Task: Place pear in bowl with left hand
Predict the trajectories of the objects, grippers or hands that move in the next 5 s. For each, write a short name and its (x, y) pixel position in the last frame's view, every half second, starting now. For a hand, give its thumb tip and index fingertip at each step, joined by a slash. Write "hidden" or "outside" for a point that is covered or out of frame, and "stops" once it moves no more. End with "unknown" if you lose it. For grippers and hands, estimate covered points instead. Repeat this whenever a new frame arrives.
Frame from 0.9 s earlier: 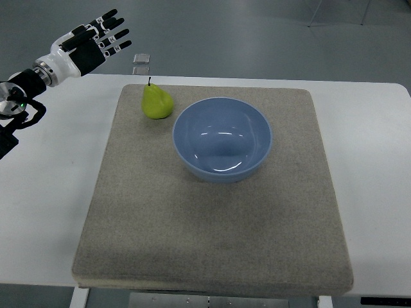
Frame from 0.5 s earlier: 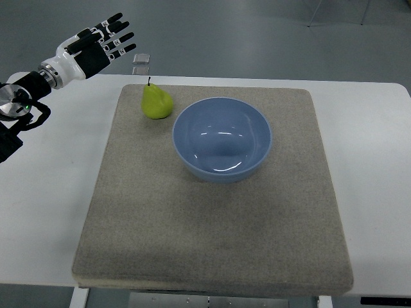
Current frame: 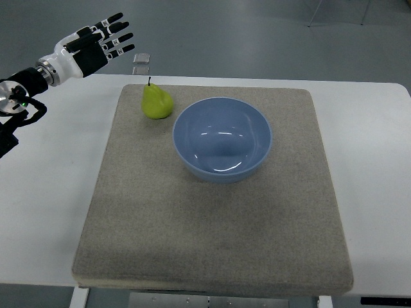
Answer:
green pear: (157, 103) (157, 103) (157, 103) (157, 103) (157, 103) (163, 90) (174, 67) (197, 96) (220, 137) (225, 155) (227, 152)
black and white robot hand: (101, 36)/(122, 15) (122, 67)/(142, 38) (143, 99)/(162, 61) (156, 117)/(174, 76) (160, 119)/(174, 87) (166, 107)/(180, 80) (177, 86)/(193, 59) (195, 111)/(220, 86) (213, 143)/(251, 115) (214, 108)/(249, 53) (153, 69)/(176, 23)

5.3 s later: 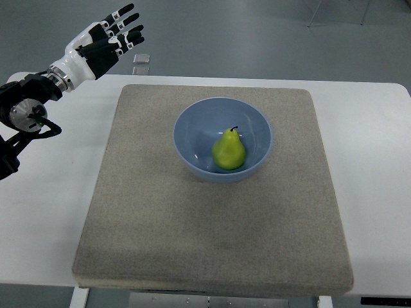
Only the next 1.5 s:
black and white robot hand: (118, 46)/(133, 6) (124, 59)/(144, 33) (123, 62)/(144, 36) (120, 69)/(141, 43)

